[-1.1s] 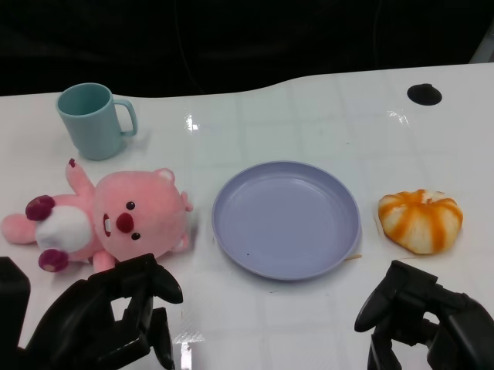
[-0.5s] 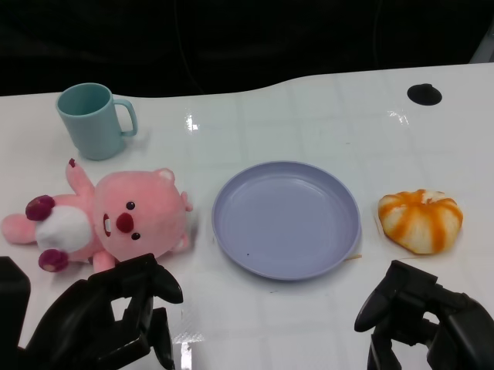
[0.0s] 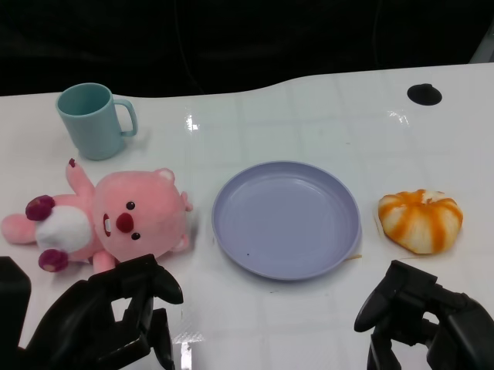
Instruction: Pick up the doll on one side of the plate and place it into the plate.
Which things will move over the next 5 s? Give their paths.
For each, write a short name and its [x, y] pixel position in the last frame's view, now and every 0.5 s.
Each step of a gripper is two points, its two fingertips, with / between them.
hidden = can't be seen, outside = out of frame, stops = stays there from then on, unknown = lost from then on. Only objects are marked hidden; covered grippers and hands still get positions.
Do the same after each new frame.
pink plush doll: [108, 220] [108, 220] [108, 220] [108, 220] [108, 220] [108, 220] [107, 218] [104, 213] [105, 213] [119, 202] [144, 179]
left gripper: [172, 368]/[181, 302] [186, 341]/[193, 276] [191, 286]/[189, 234] [152, 258]/[165, 183] [110, 264]/[119, 166] [95, 251]/[107, 164] [87, 250]/[97, 178] [86, 244]/[91, 187] [91, 239]/[93, 190] [107, 224]/[105, 178] [133, 201]/[129, 154]

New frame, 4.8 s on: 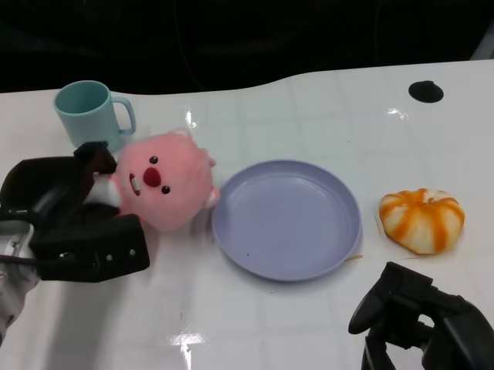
pink plush doll: [130, 190] [164, 163] [239, 166] [272, 188] [279, 210] [279, 218] stops
left gripper: [120, 210]/[116, 165] [154, 187]/[150, 139] [222, 189]/[223, 141] [254, 205]/[256, 159] [255, 216]/[263, 165] [241, 219]/[261, 141] [221, 215]/[242, 153] [204, 261]/[219, 197] [189, 318]/[196, 249] [176, 365]/[177, 291] [178, 368]/[181, 298]

